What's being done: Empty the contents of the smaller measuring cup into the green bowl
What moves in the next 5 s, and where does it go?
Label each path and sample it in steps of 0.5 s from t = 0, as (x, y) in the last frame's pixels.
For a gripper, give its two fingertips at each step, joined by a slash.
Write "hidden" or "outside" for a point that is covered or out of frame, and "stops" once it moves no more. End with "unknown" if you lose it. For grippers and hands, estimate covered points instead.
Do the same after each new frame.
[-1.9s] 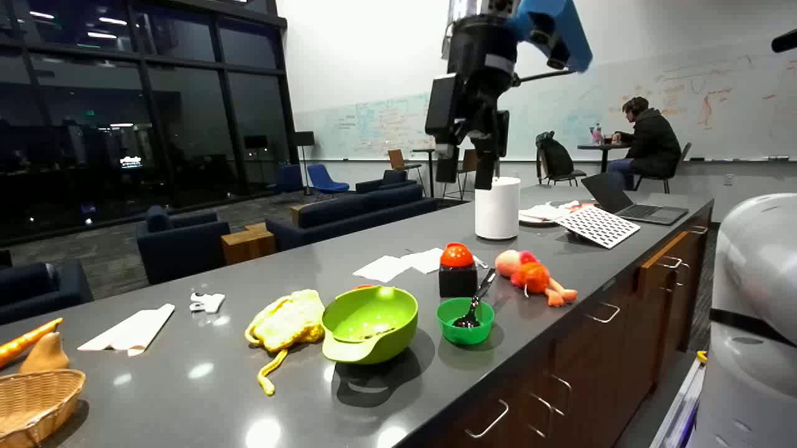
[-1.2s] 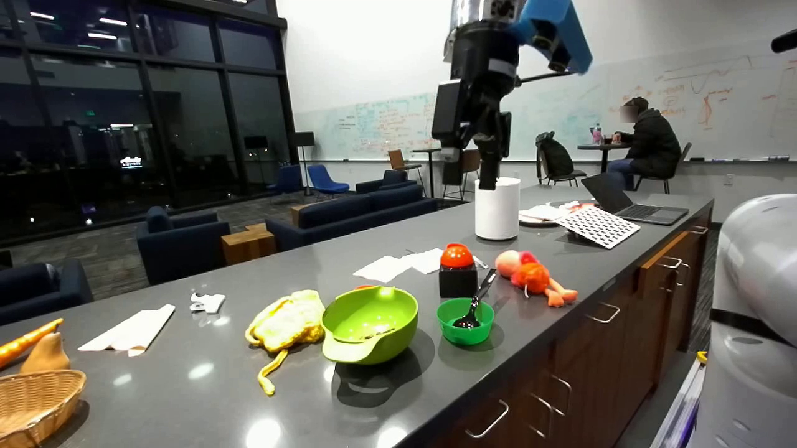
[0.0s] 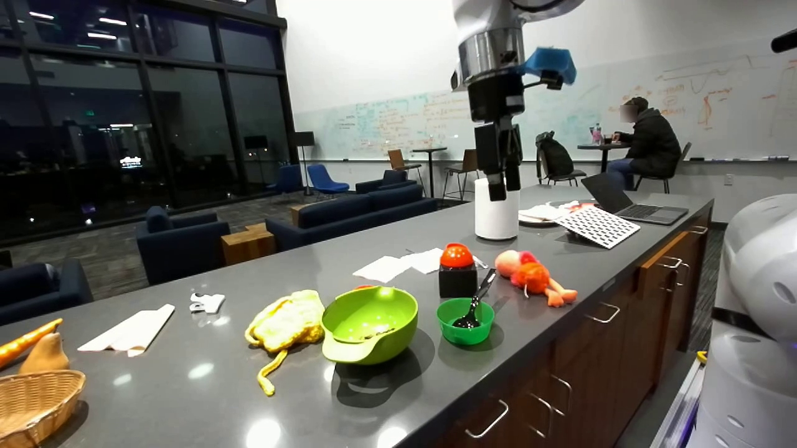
gripper: (512, 192)/(498, 201) (478, 191)/(463, 205) (445, 184)/(431, 196) (443, 191)/(431, 202) (432, 221)/(426, 230) (414, 242)/(410, 250) (411, 242)/(407, 250) (408, 242)/(406, 249) (399, 247)/(400, 253) (389, 251)/(388, 258) (391, 250)/(387, 261)

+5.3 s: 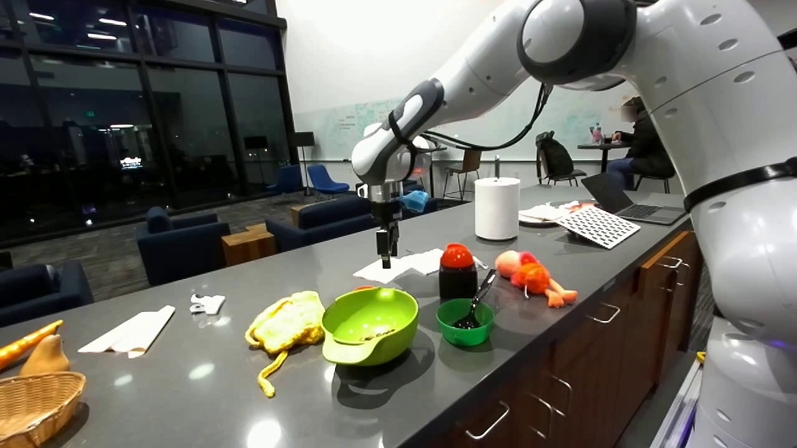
small red measuring cup: (367, 295) (367, 295) (367, 295) (367, 295) (367, 295) (368, 295) (366, 290) (361, 288) (357, 284) (352, 274) (347, 264)
gripper: (394, 257)/(388, 268) (395, 260)/(389, 272) (396, 267)/(390, 279) (393, 282)/(387, 294) (390, 290)/(385, 303) (389, 291)/(386, 300) (384, 295)/(383, 297) (380, 296)/(379, 298) (375, 286)/(375, 288) (371, 270)/(371, 272) (368, 265)/(367, 267)

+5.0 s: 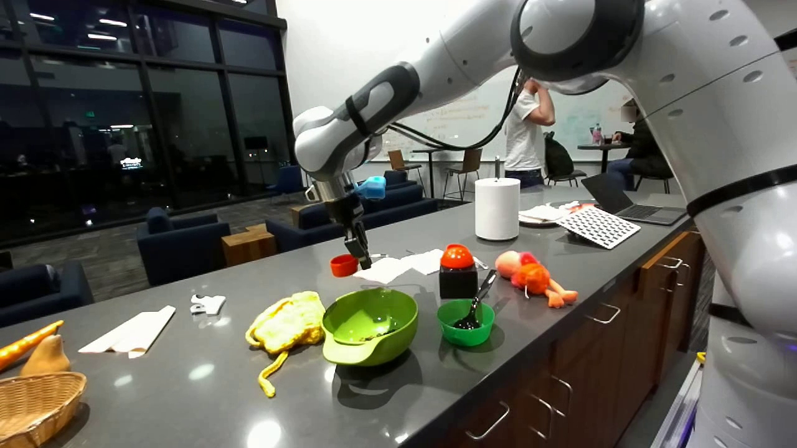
small red measuring cup: (347, 264) (360, 279) (382, 276) (396, 289) (396, 286) (395, 282) (400, 282) (400, 278) (399, 273) (401, 266) (400, 259)
gripper: (368, 265)/(367, 267) (383, 279)/(382, 282) (409, 271)/(408, 274) (421, 280)/(421, 283) (417, 278)/(416, 280) (412, 263)/(411, 266) (418, 263)/(417, 264) (412, 253)/(411, 254) (411, 249)/(410, 250) (412, 243)/(411, 243) (409, 236)/(409, 235)

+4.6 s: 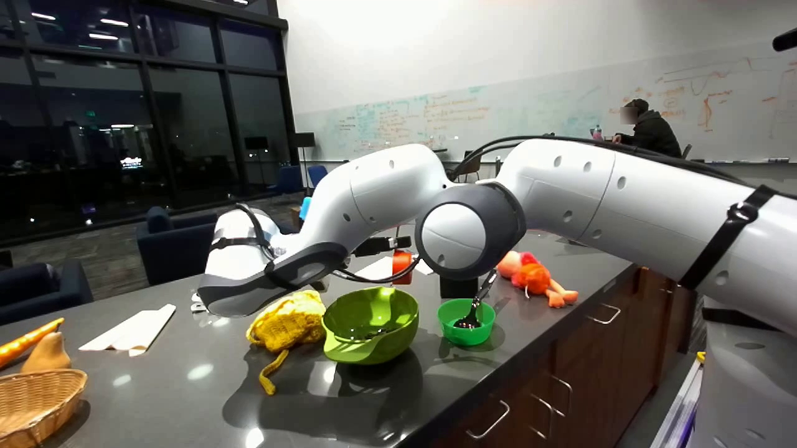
small red measuring cup: (401, 265) (400, 258) (399, 255) (398, 256) (397, 257) (386, 275) (364, 299) (348, 297) (335, 285) (327, 276) (332, 275)
gripper: (411, 241)/(411, 241) (409, 235)/(408, 234) (408, 233)/(407, 232) (407, 232)/(407, 231) (407, 233)/(406, 232) (401, 256)/(401, 255) (383, 285)/(384, 284) (363, 291)/(364, 290) (353, 272)/(355, 272) (344, 268)/(345, 269) (348, 267)/(349, 269)

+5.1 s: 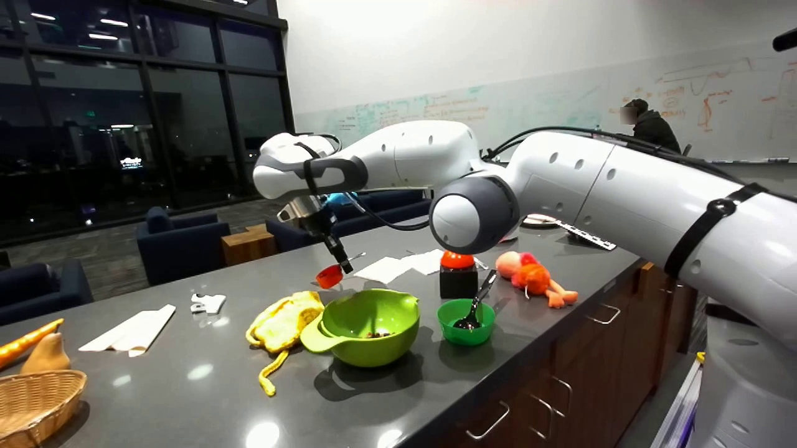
gripper: (349, 268)/(350, 270) (353, 276)/(354, 278) (353, 284)/(354, 286) (351, 281)/(354, 288) (347, 272)/(352, 283) (349, 248)/(347, 257) (336, 237)/(322, 247) (332, 242)/(315, 253) (334, 245)/(317, 256) (334, 262)/(317, 272) (320, 270)/(301, 279)

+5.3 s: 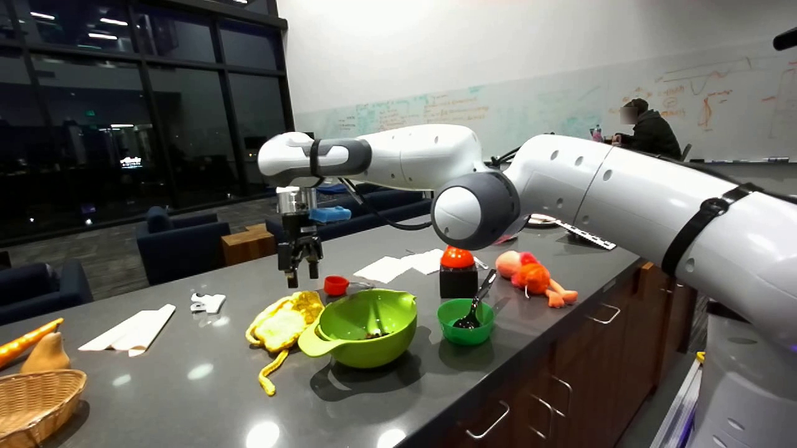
yellow knitted cloth: (286, 325) (286, 326) (286, 327) (285, 322) (297, 298) (328, 265) (370, 237) (401, 224) (407, 241) (411, 258) (412, 270)
gripper: (314, 278)/(295, 286) (312, 298)/(293, 307) (306, 309)/(297, 313) (298, 308)/(296, 310) (301, 275)/(300, 276) (329, 234)/(327, 235) (375, 201)/(374, 202) (410, 206)/(409, 207) (413, 227)/(412, 228) (413, 234)/(411, 236) (408, 229)/(405, 236)

